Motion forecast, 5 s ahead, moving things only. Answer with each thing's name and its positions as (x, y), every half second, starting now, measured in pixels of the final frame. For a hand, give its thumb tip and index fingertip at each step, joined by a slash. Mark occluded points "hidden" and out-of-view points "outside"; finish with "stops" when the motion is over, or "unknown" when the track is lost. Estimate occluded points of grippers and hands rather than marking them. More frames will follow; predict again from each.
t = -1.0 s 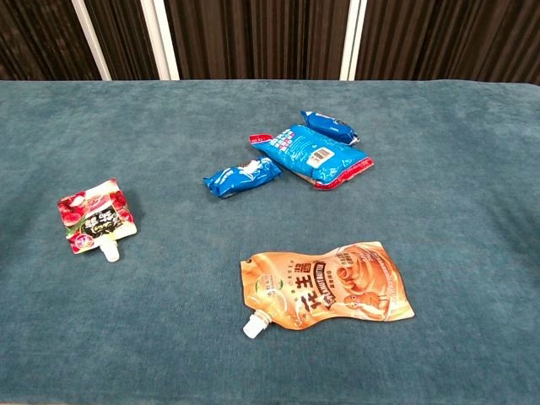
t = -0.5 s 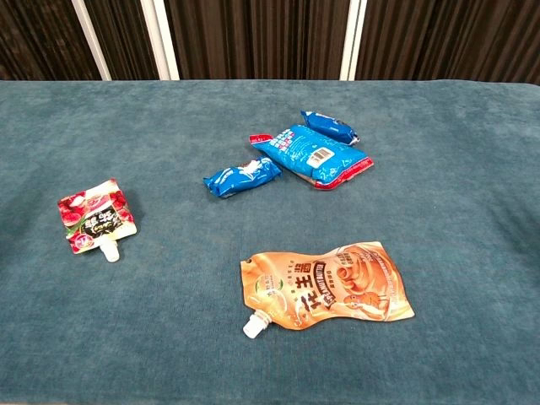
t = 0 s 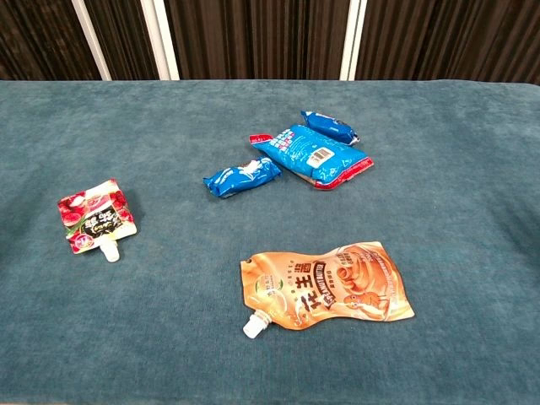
small blue cookie packet: (242, 177) (242, 177) (242, 177) (242, 177) (242, 177) (242, 177) (238, 180) (235, 182) (228, 185) (244, 138) (318, 50)
right robot hand: outside outside (468, 181)/(426, 84) (338, 179)/(309, 115) (283, 182)/(256, 134) (272, 194)/(247, 153) (255, 199)/(230, 156) (251, 198)/(228, 166) (248, 195)/(227, 170) (263, 154)/(250, 127) (334, 69)/(331, 31)

